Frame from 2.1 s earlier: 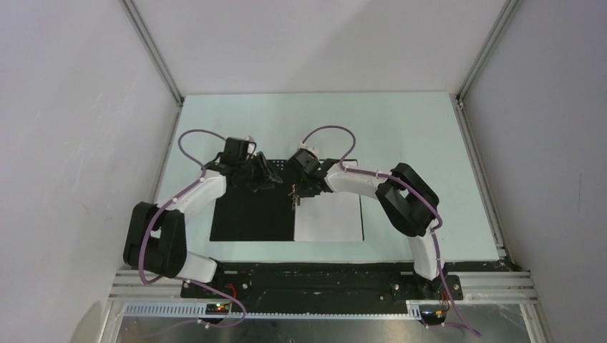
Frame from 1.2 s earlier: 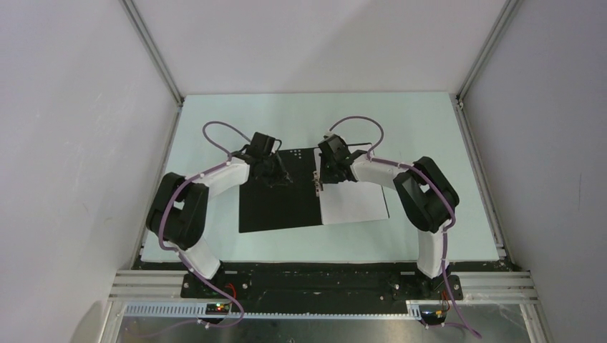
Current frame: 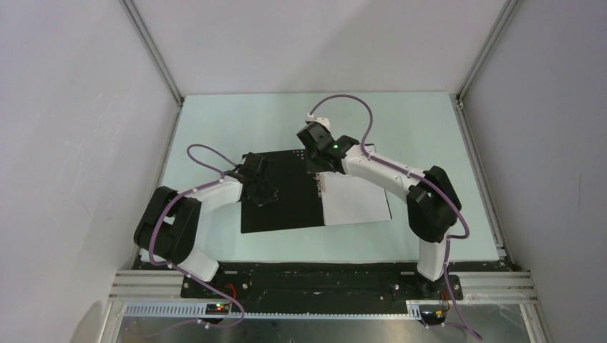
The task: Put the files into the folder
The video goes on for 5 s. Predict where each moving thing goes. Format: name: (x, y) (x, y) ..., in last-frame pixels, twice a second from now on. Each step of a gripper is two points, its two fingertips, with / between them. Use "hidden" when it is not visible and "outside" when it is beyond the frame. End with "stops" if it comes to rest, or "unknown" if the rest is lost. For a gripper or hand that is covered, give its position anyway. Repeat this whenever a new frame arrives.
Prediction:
robot's right gripper: (312, 167)/(317, 167) (314, 173)/(317, 172) (312, 175)/(314, 174) (314, 177)/(315, 177) (317, 181)/(318, 181) (318, 183)/(319, 183) (318, 184)/(319, 183) (322, 190)/(322, 190) (322, 193)/(322, 193) stops

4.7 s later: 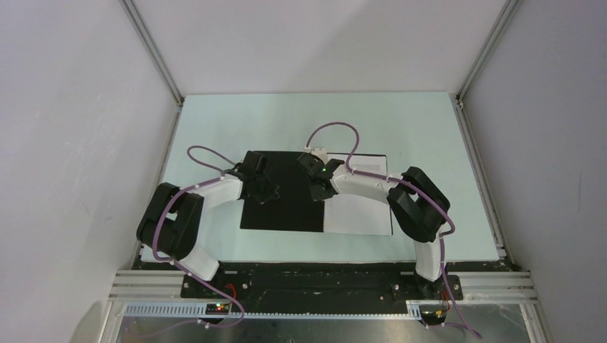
white paper sheets: (357, 193) (358, 194) (358, 194) (358, 194) (358, 194) (358, 194) (357, 194) (357, 193) (364, 190) stops
robot's left gripper: (277, 196)/(277, 196) (278, 196)/(278, 196) (278, 196)/(278, 196) (278, 196)/(278, 195) (277, 193)/(280, 191) (278, 182)/(284, 177) (270, 181)/(277, 176) (253, 182)/(265, 173) (245, 188)/(262, 177) (248, 200)/(267, 188) (258, 190)/(274, 178)
robot's right gripper: (324, 195)/(324, 195) (325, 197)/(325, 197) (323, 197)/(323, 197) (322, 197)/(322, 197) (319, 196)/(321, 196) (323, 188)/(327, 188) (321, 187)/(325, 187) (324, 186)/(324, 186) (330, 189)/(330, 189) (334, 180)/(334, 180) (334, 182)/(334, 182)

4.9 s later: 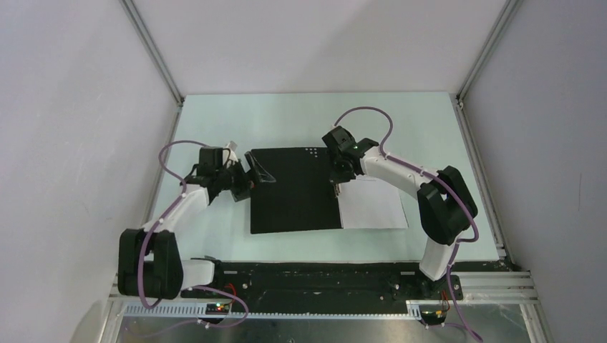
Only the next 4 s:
beige folder with black interior: (326, 190) (319, 190) (321, 191) (332, 191) (346, 193) (348, 193) stops
white paper sheets: (369, 189) (360, 196) (354, 198) (351, 199) (351, 199) (351, 199) hidden hidden hidden
robot's left gripper: (257, 192)/(274, 180) (259, 181)/(274, 170) (263, 176)/(277, 166) (283, 168)/(299, 161) (317, 167)/(336, 163) (345, 173)/(364, 169) (338, 174)/(358, 171) (277, 163)/(301, 162) (250, 170)/(277, 169)
robot's right gripper: (334, 182)/(334, 182) (325, 189)/(325, 189) (303, 192)/(310, 192) (314, 182)/(329, 184) (359, 161)/(380, 169) (388, 166)/(410, 176) (387, 174)/(410, 183) (368, 173)/(391, 180) (359, 173)/(383, 179)

